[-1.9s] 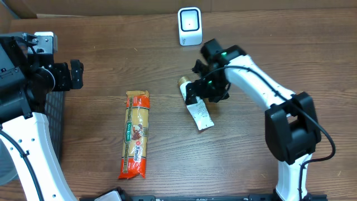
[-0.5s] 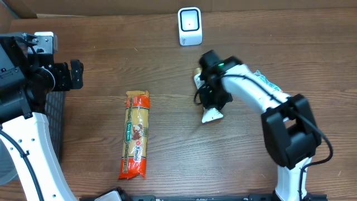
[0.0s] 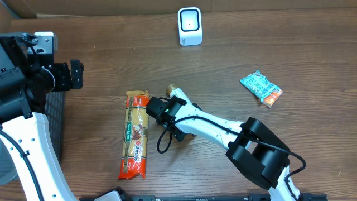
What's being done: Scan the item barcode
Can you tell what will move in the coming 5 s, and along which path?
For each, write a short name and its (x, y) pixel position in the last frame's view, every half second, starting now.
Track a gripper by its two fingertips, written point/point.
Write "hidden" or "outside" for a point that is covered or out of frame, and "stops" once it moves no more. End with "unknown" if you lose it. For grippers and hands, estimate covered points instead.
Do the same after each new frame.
white tube with gold cap: (188, 108) (188, 108) (187, 104) (187, 98) (186, 92) (195, 64) (202, 52) (207, 27) (205, 17) (201, 21) (199, 23)
right gripper: (183, 130)/(199, 113) (183, 117)/(204, 107) (184, 111)/(202, 104) (185, 107)/(198, 103) (186, 103)/(193, 102) (193, 80)/(198, 81) (198, 69)/(202, 70) (202, 42)/(209, 41) (203, 28)/(210, 25) (201, 29)/(209, 26) (201, 33)/(208, 29)

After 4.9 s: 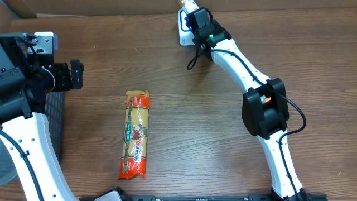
white tube with gold cap: (200, 22) (199, 26) (196, 31) (239, 35) (235, 85) (244, 89) stops
orange-ended spaghetti packet: (136, 135) (136, 135) (136, 135) (136, 135) (136, 135) (136, 135) (136, 135) (136, 135) (136, 135) (136, 135) (145, 130)
right gripper: (201, 32)/(208, 28) (200, 36)/(207, 31) (198, 40)/(205, 36) (237, 51)/(245, 50) (233, 97)/(242, 97) (240, 87)/(258, 88) (220, 76)/(245, 79) (188, 88)/(209, 89) (169, 106)/(185, 102) (151, 124)/(161, 116) (149, 130)/(155, 121)

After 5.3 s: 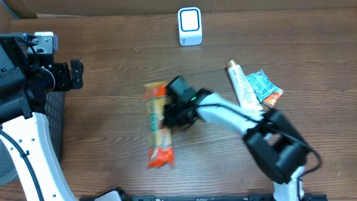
orange-ended spaghetti packet: (159, 124) (213, 118) (198, 121) (189, 123) (195, 122) (195, 122) (195, 118) (175, 122) (159, 124) (170, 123) (181, 122)
right gripper: (165, 124)/(168, 117) (208, 123)/(216, 121) (193, 126)/(203, 122) (150, 141)/(172, 130) (174, 130)/(192, 119) (182, 130)/(201, 115) (186, 127)/(200, 114) (170, 122)/(180, 117) (157, 118)/(164, 117) (173, 114)/(179, 113) (190, 106)/(196, 104)

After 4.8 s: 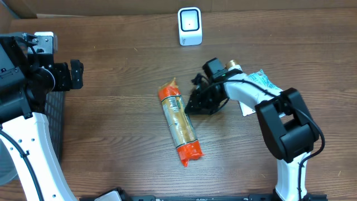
orange-ended spaghetti packet: (180, 122) (183, 122) (183, 122) (184, 123) (184, 123) (183, 123) (182, 123) (192, 113) (194, 110) (183, 118) (183, 118)
right gripper: (185, 112)/(191, 111) (195, 100)/(201, 97) (179, 115)/(192, 113) (177, 114)/(193, 113) (184, 120)/(196, 118) (187, 130)/(194, 126) (184, 132)/(190, 128) (193, 126)/(201, 123) (191, 128)/(202, 123) (177, 140)/(192, 130) (171, 143)/(189, 127)

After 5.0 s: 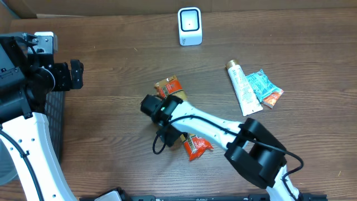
orange-ended spaghetti packet: (183, 118) (185, 116) (193, 110) (190, 110) (189, 88) (199, 74) (210, 49) (216, 27) (209, 25) (203, 24) (202, 26)
right gripper: (170, 143)/(189, 127) (181, 135)/(193, 123) (190, 124)/(199, 117) (192, 118)/(198, 115) (191, 98)/(196, 98) (200, 86)/(205, 87) (206, 63)/(214, 61) (211, 40)/(221, 37) (209, 37)/(217, 33) (208, 40)/(213, 35) (207, 42)/(213, 37)

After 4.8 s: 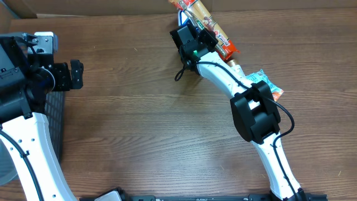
white tube with gold cap: (244, 89) (244, 89) (244, 89) (247, 89) (253, 88) (258, 87) stops
orange-ended spaghetti packet: (205, 23) (196, 31) (208, 74) (220, 94) (227, 94) (235, 94) stops
teal and orange snack packet: (264, 89) (264, 89) hidden hidden hidden (278, 89) stops
right gripper: (210, 40)/(215, 35) (202, 46)/(209, 40) (210, 84)/(219, 81) (218, 96)/(231, 94) (223, 85)/(240, 82) (228, 74)/(250, 70) (223, 74)/(248, 71) (223, 73)/(247, 70) (220, 73)/(245, 70) (220, 68)/(243, 66) (223, 57)/(240, 62)

